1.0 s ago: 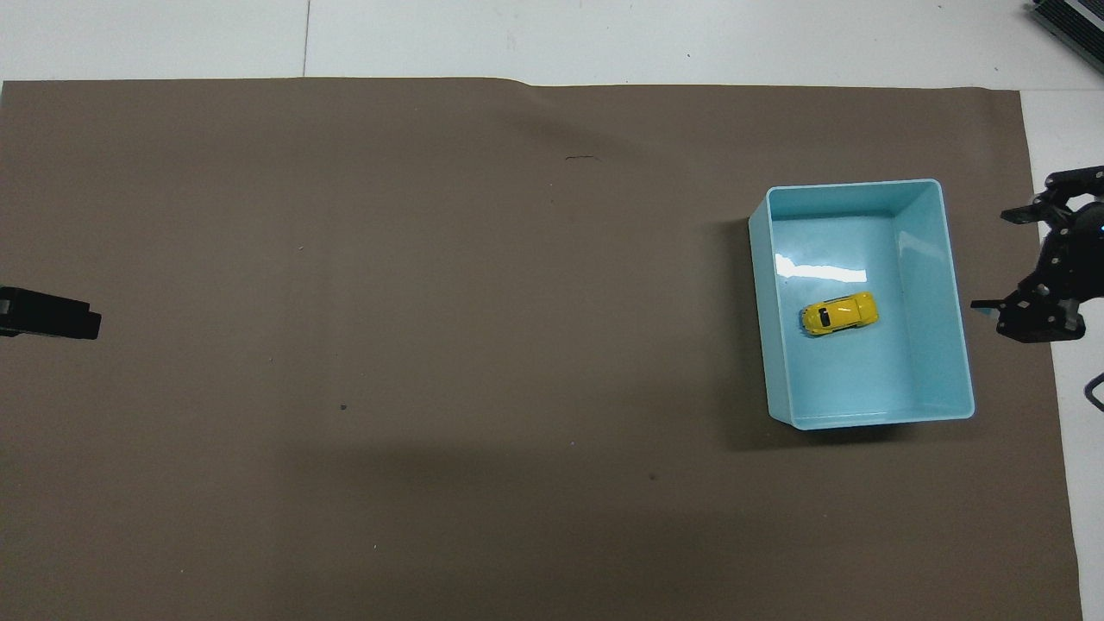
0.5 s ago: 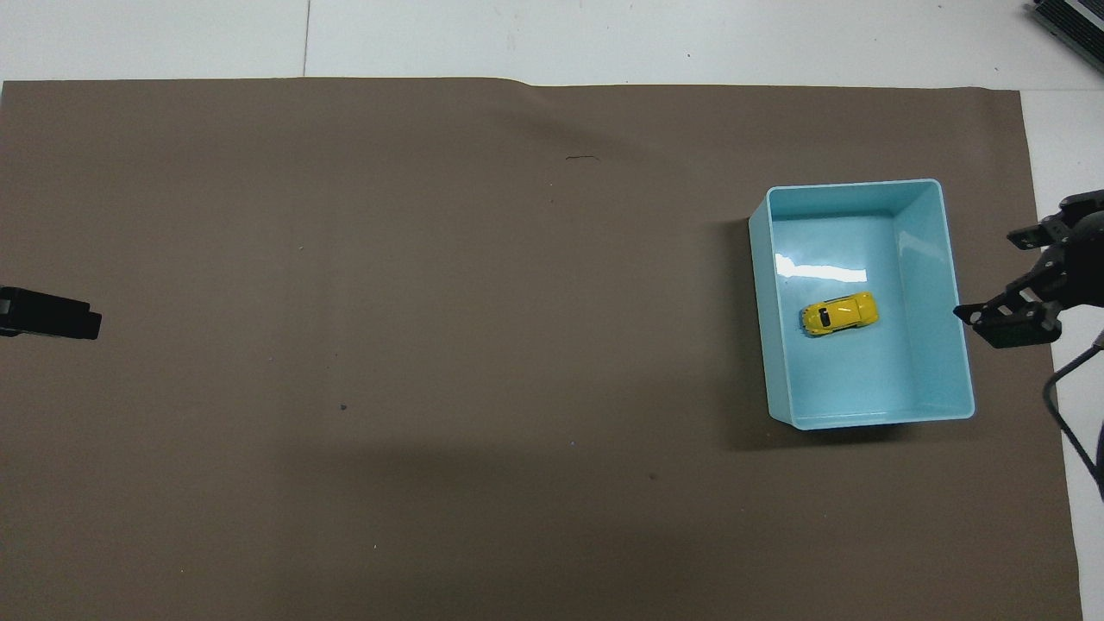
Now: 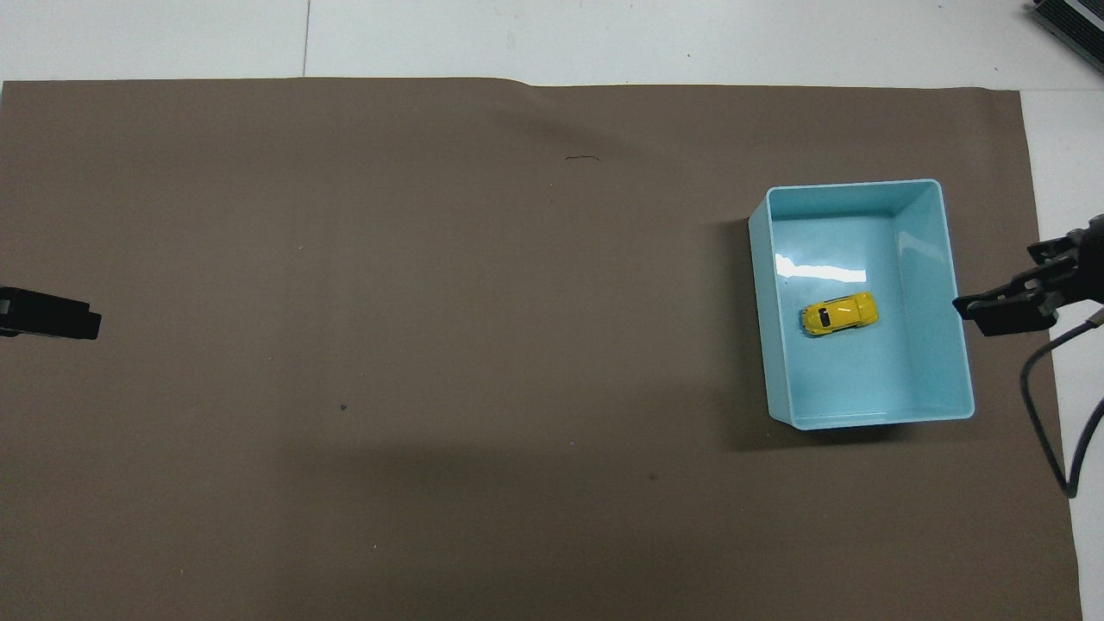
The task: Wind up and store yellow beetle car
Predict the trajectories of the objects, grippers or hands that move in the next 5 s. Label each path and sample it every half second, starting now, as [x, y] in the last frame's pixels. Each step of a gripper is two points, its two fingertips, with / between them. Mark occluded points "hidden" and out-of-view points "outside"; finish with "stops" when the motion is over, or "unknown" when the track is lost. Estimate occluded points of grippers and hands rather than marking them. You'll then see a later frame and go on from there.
robot's right gripper: [1034, 256]/[964, 306] [1025, 273]/[937, 293] [1038, 282]/[948, 295] [1049, 284]/[956, 289] [1062, 294]/[965, 291] stops

